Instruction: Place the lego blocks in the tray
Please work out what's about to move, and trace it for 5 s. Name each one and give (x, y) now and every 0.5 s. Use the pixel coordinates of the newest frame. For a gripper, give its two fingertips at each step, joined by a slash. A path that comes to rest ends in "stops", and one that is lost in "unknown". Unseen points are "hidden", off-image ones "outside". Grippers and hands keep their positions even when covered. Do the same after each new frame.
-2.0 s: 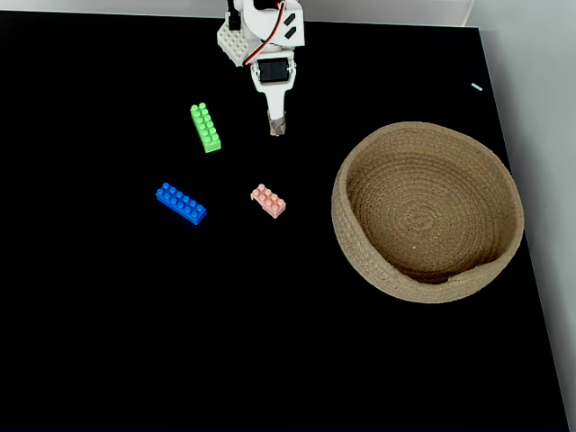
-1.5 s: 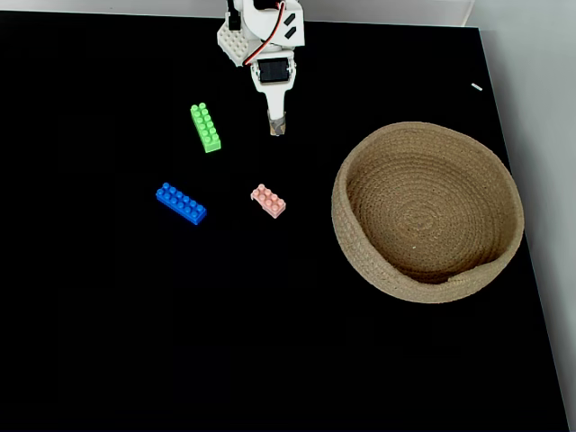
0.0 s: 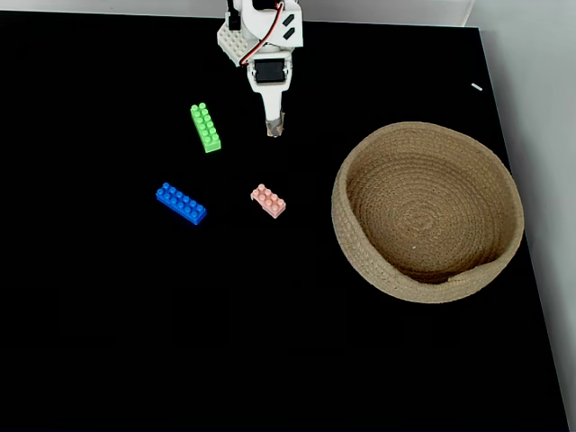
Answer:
pink lego block: (268, 201) (268, 201) (268, 201) (268, 201) (268, 201) (268, 199) (284, 187) (356, 165) (422, 184) (439, 203) (439, 203)
white robot gripper: (275, 136)/(276, 132) (260, 160)/(274, 146) (246, 183)/(272, 160) (232, 207)/(269, 174) (243, 216)/(280, 181) (251, 221)/(282, 188) (282, 201)/(296, 182) (357, 178)/(364, 162) (412, 188)/(419, 164) (346, 184)/(368, 152) (217, 158)/(259, 131)

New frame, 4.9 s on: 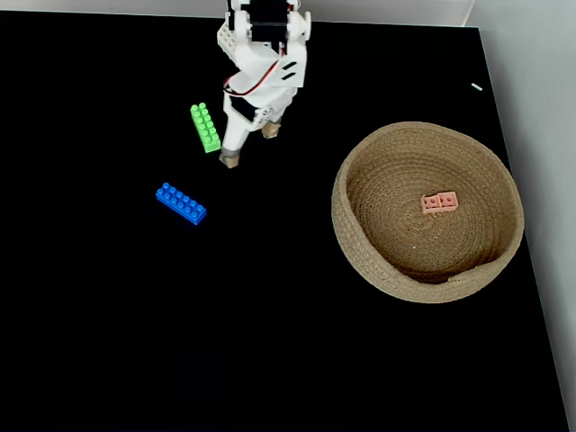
green lego block: (205, 127) (205, 127) (205, 127) (205, 127) (211, 125) (247, 130) (297, 142) (372, 161) (399, 185) (402, 190) (402, 190)
white robot gripper: (229, 166)/(269, 137) (165, 126)/(220, 108) (161, 131)/(221, 109) (170, 134)/(226, 112) (192, 135)/(228, 119) (238, 143)/(257, 127) (293, 156)/(307, 133) (373, 175)/(378, 154) (378, 188)/(389, 158) (250, 178)/(283, 147) (173, 192)/(216, 158)

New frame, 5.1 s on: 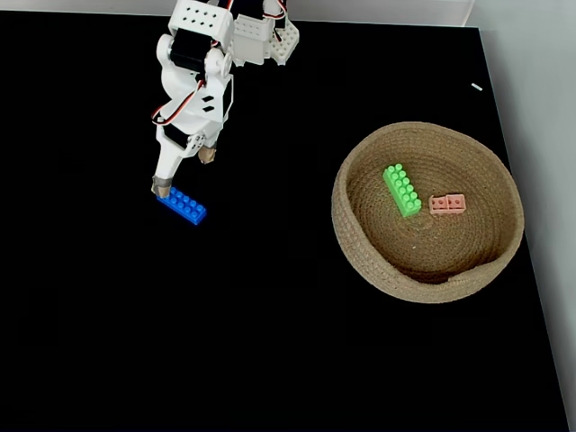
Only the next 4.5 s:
blue lego block: (181, 203) (181, 203) (187, 199) (251, 176) (388, 145) (409, 207) (416, 237) (418, 242) stops
white robot gripper: (162, 196)/(206, 162) (156, 221)/(198, 183) (176, 211)/(193, 189) (237, 186)/(256, 165) (379, 157)/(389, 134) (422, 168)/(422, 161) (390, 164)/(391, 160) (345, 155)/(346, 153) (299, 147)/(300, 144) (262, 140)/(263, 138)

